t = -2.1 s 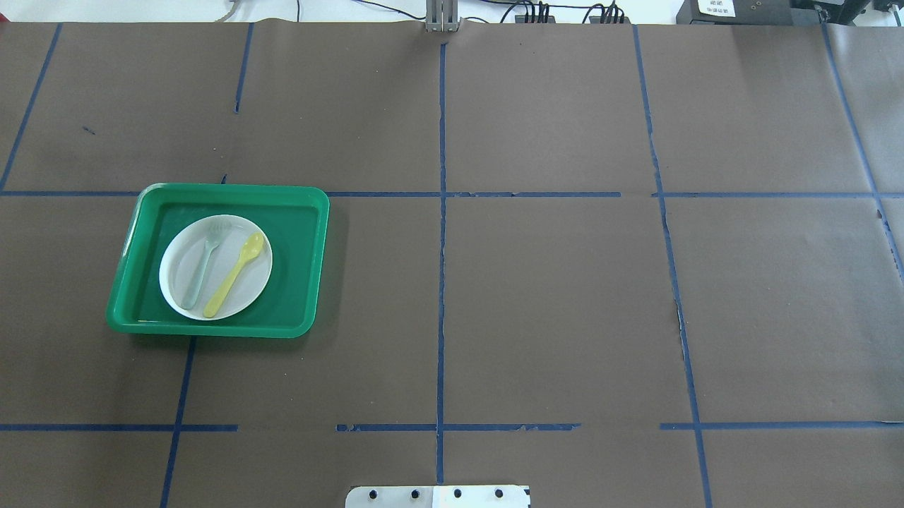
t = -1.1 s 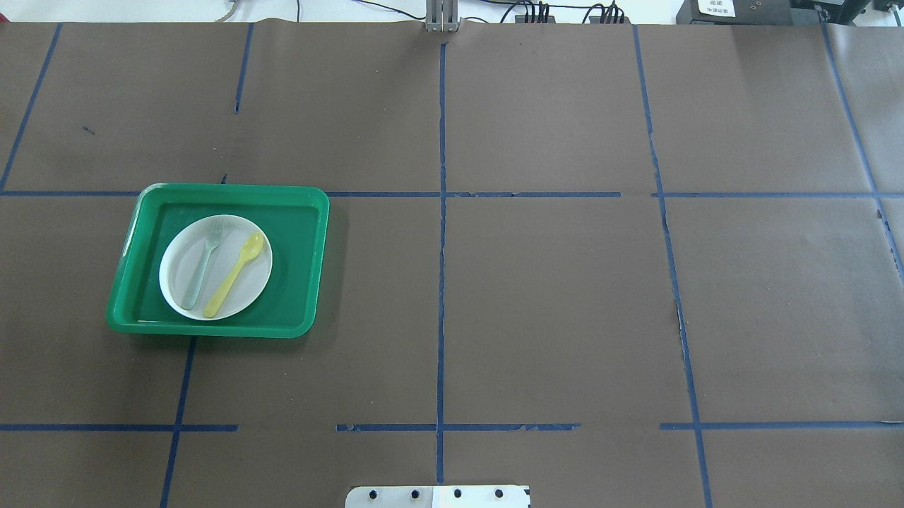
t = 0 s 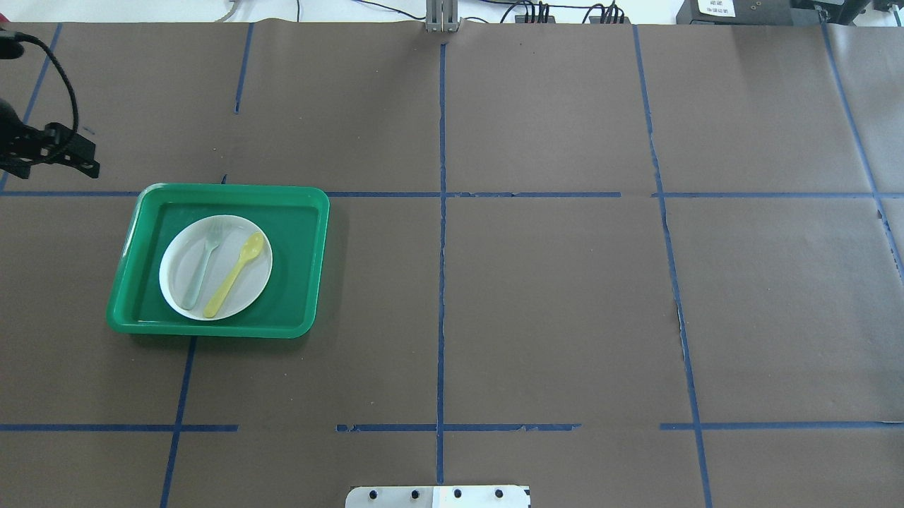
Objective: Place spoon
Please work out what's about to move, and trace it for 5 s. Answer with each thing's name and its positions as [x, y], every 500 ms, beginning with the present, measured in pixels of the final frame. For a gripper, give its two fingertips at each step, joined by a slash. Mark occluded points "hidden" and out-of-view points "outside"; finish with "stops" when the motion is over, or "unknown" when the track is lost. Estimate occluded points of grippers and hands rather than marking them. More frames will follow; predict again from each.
robot's left gripper: [31, 173]/[96, 173] [129, 204]/[188, 204] [172, 238]/[226, 237] [197, 258]/[242, 258] [210, 266]/[247, 267] [214, 269]/[250, 270] [218, 269]/[252, 271] [220, 269]/[251, 271] [224, 270]/[249, 271] [227, 271]/[245, 272] [230, 272]/[240, 272]

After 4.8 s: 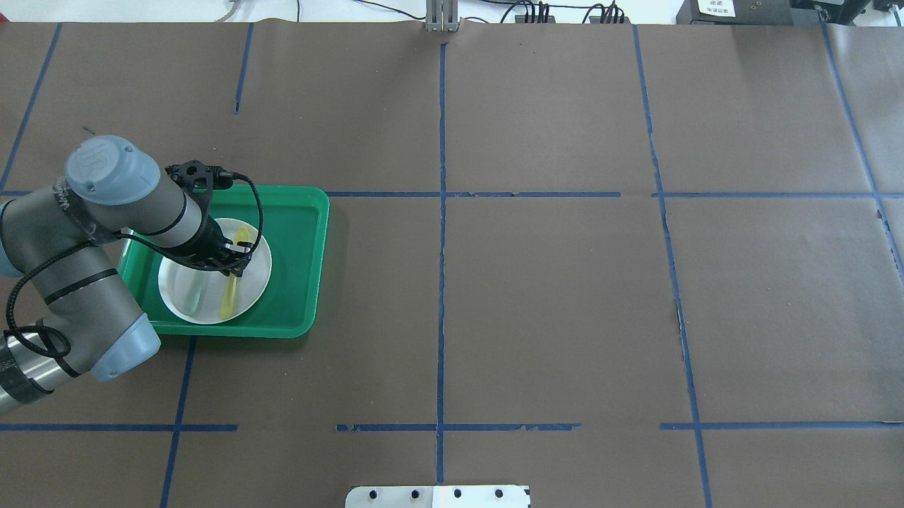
yellow plastic spoon: [234, 271] [233, 270] [233, 268] [230, 264] [249, 260] [269, 256] [283, 258] [288, 263] stops
robot's left gripper: [230, 272]/[240, 272] [230, 272]/[239, 272] [230, 270]/[239, 271] [228, 265]/[237, 265] [242, 256]/[252, 256] [271, 256]/[281, 255] [280, 261]/[289, 260] [283, 266]/[293, 266] [262, 260]/[306, 260] [227, 221]/[284, 218] [119, 117]/[186, 121]

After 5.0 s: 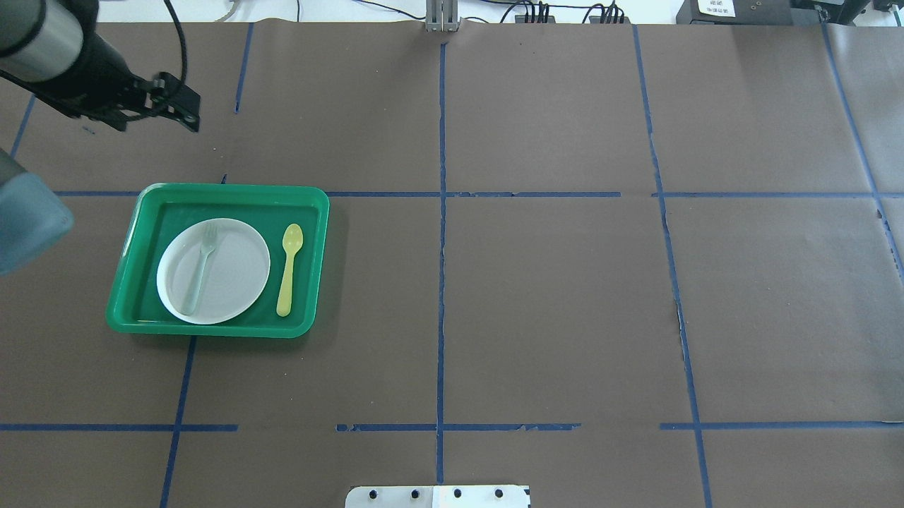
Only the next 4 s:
robot's left gripper: [128, 125]/[195, 127] outside/[42, 67] outside outside outside stops

